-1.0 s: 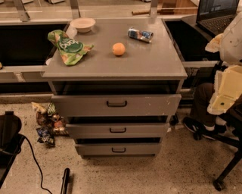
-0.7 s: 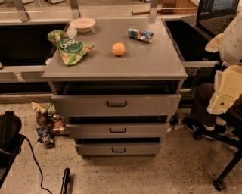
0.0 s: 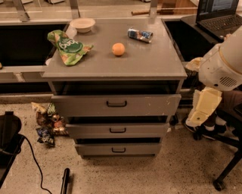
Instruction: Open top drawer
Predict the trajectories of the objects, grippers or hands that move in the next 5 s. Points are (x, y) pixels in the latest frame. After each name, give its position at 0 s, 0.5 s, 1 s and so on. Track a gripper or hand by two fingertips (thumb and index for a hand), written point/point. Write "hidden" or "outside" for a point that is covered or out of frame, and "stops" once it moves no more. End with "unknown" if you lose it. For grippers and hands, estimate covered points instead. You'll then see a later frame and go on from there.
robot gripper with yellow fingers: (186, 67)/(189, 124) (186, 69)/(189, 126) (174, 79)/(181, 133) (161, 91)/(170, 137) (157, 95)/(166, 138) (152, 91)/(163, 133) (149, 89)/(161, 129) (147, 90)/(158, 125) (148, 92)/(153, 120) (148, 94)/(151, 113) (148, 95)/(151, 110)
human hand on the left: (235, 38)/(231, 34) (232, 27)/(226, 24) (230, 25)/(224, 21) (230, 24)/(222, 20) (229, 24)/(221, 19) (240, 38)/(235, 30) (240, 43)/(236, 34) stops
human hand on the right: outside (240, 26)/(234, 21) (240, 23)/(234, 17) (240, 24)/(237, 20) (240, 24)/(239, 20) (240, 30)/(238, 27) (240, 32)/(235, 31) (240, 30)/(236, 28) (240, 25)/(239, 21) (240, 31)/(240, 29) outside

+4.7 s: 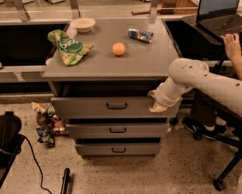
gray drawer with black handle: (116, 98) (116, 99) (116, 99) (116, 100) (116, 101) (116, 102) (116, 102) (116, 102) (116, 103) (116, 110) (116, 117)
robot gripper with yellow fingers: (148, 94)/(151, 110) (148, 96)/(151, 110) (148, 97)/(151, 110) (148, 98)/(151, 110) (149, 97)/(156, 118) (148, 95)/(161, 126) (147, 92)/(161, 128) (148, 99)/(162, 134) (151, 103)/(162, 139) (154, 115)/(161, 137) (158, 127)/(162, 139)
human hand on the right: (240, 34)/(240, 31) outside outside (240, 33)/(240, 31) (240, 33)/(239, 30) (240, 32)/(238, 29) (240, 32)/(238, 29) outside (240, 32)/(237, 30) (240, 31)/(237, 27) (240, 31)/(237, 27)

